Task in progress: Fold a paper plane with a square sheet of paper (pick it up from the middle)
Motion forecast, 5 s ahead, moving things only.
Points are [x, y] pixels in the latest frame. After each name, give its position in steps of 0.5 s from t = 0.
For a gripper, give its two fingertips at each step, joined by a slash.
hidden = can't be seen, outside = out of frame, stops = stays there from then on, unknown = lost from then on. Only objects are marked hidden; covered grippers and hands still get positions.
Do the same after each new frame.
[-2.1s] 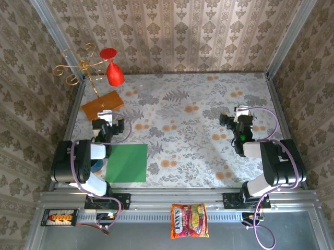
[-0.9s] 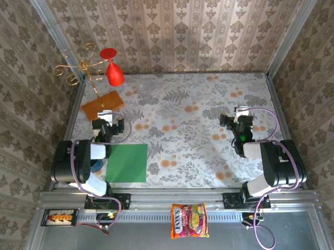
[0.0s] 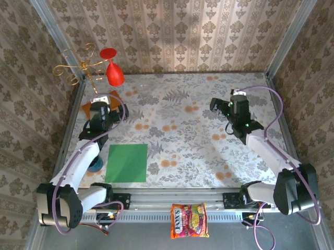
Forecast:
green square paper sheet: [127, 163] [127, 163] [135, 158] [153, 146] [163, 138] [164, 137] [164, 135] stops
robot's left gripper: [105, 111]/[123, 107] [122, 149]/[137, 143] [139, 156]/[153, 149] [166, 136]/[177, 130] [155, 126]/[166, 120] [152, 133]/[163, 128] [152, 132]/[165, 128] [154, 130]/[170, 129] [158, 130]/[174, 132] stops
robot's right gripper: [216, 100]/[235, 105] [195, 113]/[212, 117] [191, 113]/[208, 117] [191, 116]/[208, 119] [183, 127]/[191, 130] [177, 132]/[182, 134] [175, 128]/[180, 130] [186, 115]/[194, 119] [190, 118]/[199, 122] [195, 119]/[205, 124] [199, 117]/[209, 123]

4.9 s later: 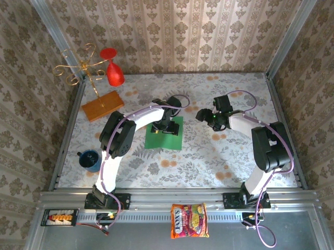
green square paper sheet: [164, 133] [164, 133] [164, 133] [164, 132] [163, 131] [173, 120] [174, 122] [173, 127] [172, 132] stops
robot's left gripper: [158, 132]/[173, 134] [157, 131]/[173, 133] [155, 128]/[171, 129] [156, 131]/[171, 131] [159, 130]/[166, 130] [170, 115]/[173, 113] [172, 126]/[174, 125] [167, 130]/[168, 130] [167, 130]/[169, 130] [161, 132]/[168, 129] [161, 136]/[169, 134]
robot's right gripper: [199, 117]/[209, 123] [199, 118]/[209, 124] [198, 117]/[211, 125] [198, 117]/[212, 125] [199, 117]/[212, 125] [198, 116]/[211, 124] [196, 118]/[204, 124] [182, 128]/[185, 130] [176, 133]/[178, 134] stops

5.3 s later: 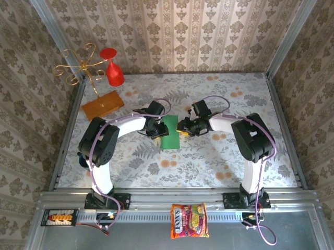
robot's left gripper: [160, 136]/[166, 135] [160, 137]/[164, 136] [160, 137]/[165, 136] [160, 137]/[165, 136] [160, 137]/[165, 136] [160, 137]/[165, 136] [160, 137]/[165, 136] [160, 136]/[166, 134] [168, 126]/[169, 126] [172, 133]/[172, 133] [171, 134]/[171, 134]
robot's right gripper: [178, 129]/[182, 132] [186, 121]/[190, 124] [186, 122]/[190, 124] [186, 122]/[190, 125] [186, 123]/[190, 125] [180, 128]/[183, 130] [174, 133]/[175, 134] [175, 135]/[176, 135] stops

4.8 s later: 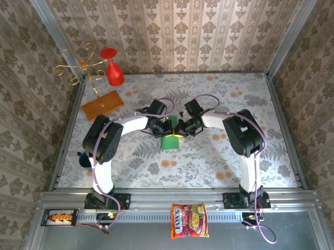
robot's left gripper: [172, 134]/[172, 134] [168, 135]/[168, 135] [154, 134]/[154, 134] [169, 132]/[169, 132] [162, 132]/[162, 132] [161, 126]/[161, 126] [167, 129]/[167, 129] [157, 126]/[157, 126] [168, 123]/[168, 123] [165, 123]/[165, 123] [156, 122]/[156, 122]

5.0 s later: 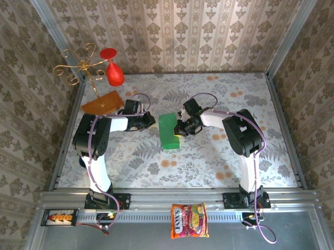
robot's left gripper: [156, 122]/[156, 122] [165, 120]/[165, 120] [163, 120]/[163, 120] [158, 118]/[158, 118] [156, 115]/[156, 115] [166, 123]/[166, 123] [167, 140]/[167, 140] [166, 137]/[166, 137] [158, 141]/[158, 141] [166, 135]/[166, 135] [166, 143]/[166, 143]

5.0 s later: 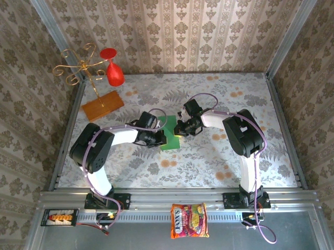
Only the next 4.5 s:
robot's left gripper: [166, 143]/[166, 143] [159, 142]/[159, 142] [168, 144]/[168, 144] [163, 149]/[163, 149] [156, 139]/[156, 139] [160, 131]/[164, 129] [164, 126]/[167, 124] stops
robot's right gripper: [178, 137]/[178, 137] [178, 137]/[178, 137] [178, 137]/[178, 137] [178, 137]/[178, 137] [177, 134]/[178, 135] [181, 129]/[189, 131] [187, 145]/[194, 148] [184, 145]/[190, 148] [182, 145]/[187, 147] [182, 143]/[185, 145]

